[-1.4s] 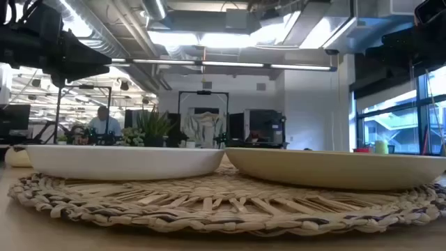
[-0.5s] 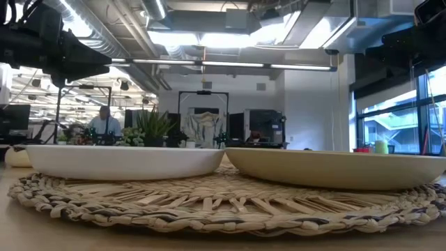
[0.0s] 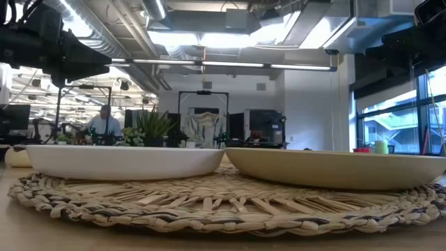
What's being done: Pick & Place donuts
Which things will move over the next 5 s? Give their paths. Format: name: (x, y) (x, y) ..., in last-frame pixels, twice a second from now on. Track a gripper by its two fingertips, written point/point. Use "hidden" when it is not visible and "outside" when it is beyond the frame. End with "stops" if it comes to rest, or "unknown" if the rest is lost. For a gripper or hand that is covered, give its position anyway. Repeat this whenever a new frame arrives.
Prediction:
robot's left gripper: (109, 69)/(111, 62) (109, 69)/(111, 62) (109, 69)/(111, 62) (109, 69)/(111, 62) (109, 69)/(111, 62) (107, 71)/(111, 64) (105, 72)/(110, 66) (106, 71)/(110, 66) (110, 70)/(113, 63) (117, 70)/(120, 63) (123, 78)/(125, 72)
robot's right gripper: (380, 41)/(365, 53) (380, 39)/(365, 47) (380, 36)/(365, 44) (381, 51)/(366, 64) (387, 46)/(371, 64) (392, 44)/(374, 66) (362, 95)/(360, 105) (350, 99)/(352, 104) (367, 123)/(369, 125) (368, 122)/(374, 129) (378, 131)/(385, 139)

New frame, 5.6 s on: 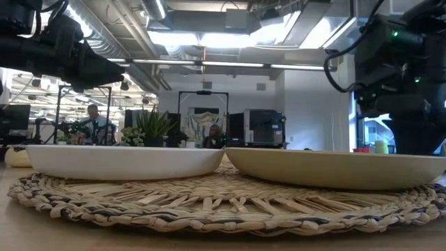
small purple-topped donut: hidden hidden (328, 123) (303, 136) (305, 153) hidden hidden hidden hidden hidden hidden
robot's right gripper: (403, 170)/(411, 172) (393, 163)/(395, 165) (306, 100)/(307, 103) (301, 141)/(301, 144) (305, 154)/(306, 155) (313, 161)/(313, 163) (311, 159)/(313, 165) (309, 150)/(312, 157) (368, 146)/(370, 145) (372, 109)/(376, 110) (409, 145)/(411, 145)

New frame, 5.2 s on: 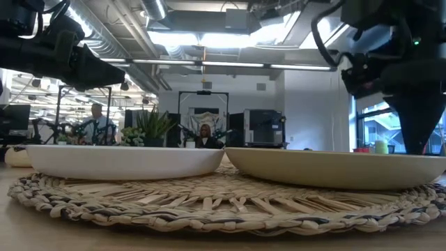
white plate: (125, 162) (125, 162) (125, 162) (100, 160) (88, 161) stops
yellow plate: (336, 168) (336, 168) (336, 168) (314, 169) (306, 169) stops
orange-topped donut: hidden hidden hidden (383, 134) (323, 87) (319, 128) (328, 150) (329, 155) (326, 162) stops
robot's right gripper: (412, 157)/(414, 155) (403, 172)/(406, 171) (410, 172)/(411, 172) (375, 135)/(376, 136) (317, 94)/(317, 95) (325, 145)/(325, 146) (329, 159)/(329, 159) (329, 159)/(329, 159) (324, 156)/(326, 161) (318, 101)/(318, 107) (323, 85)/(323, 90)

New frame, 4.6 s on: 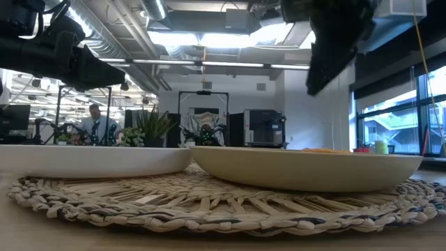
chocolate-iced donut: hidden hidden hidden hidden hidden hidden hidden hidden (125, 107) (97, 142) (92, 147)
robot's left gripper: (125, 81)/(125, 77) (125, 81)/(125, 75) (122, 90)/(125, 87) (98, 113)/(104, 111) (56, 137)/(64, 138) (44, 142)/(53, 144) (35, 152)/(43, 156) (48, 148)/(49, 148) (125, 102)/(125, 102) (103, 137)/(103, 137) (95, 147)/(96, 147)
robot's right gripper: (310, 87)/(312, 94) (321, 84)/(321, 91) (303, 92)/(307, 98) (302, 93)/(305, 98) (301, 93)/(303, 97) (301, 99)/(303, 102) (302, 111)/(305, 113) stops

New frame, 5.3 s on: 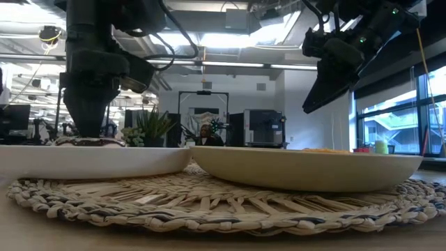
robot's left gripper: (94, 147)/(95, 147) (96, 140)/(100, 140) (96, 125)/(101, 121) (75, 89)/(76, 78) outside outside outside outside outside outside (27, 94)/(26, 92)

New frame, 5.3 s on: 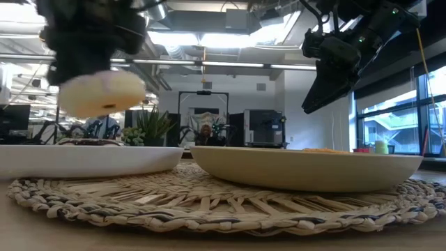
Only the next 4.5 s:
pink-iced donut: (102, 93) (114, 123) (106, 145) (101, 147) (93, 148) (90, 151) stops
robot's left gripper: (111, 111)/(112, 110) (125, 132)/(126, 131) (113, 160)/(114, 160) (112, 159)/(113, 159) (108, 157)/(110, 156) (94, 155)/(98, 156) (95, 152)/(101, 153) (117, 118)/(124, 111) (141, 69)/(148, 53) (124, 38)/outside

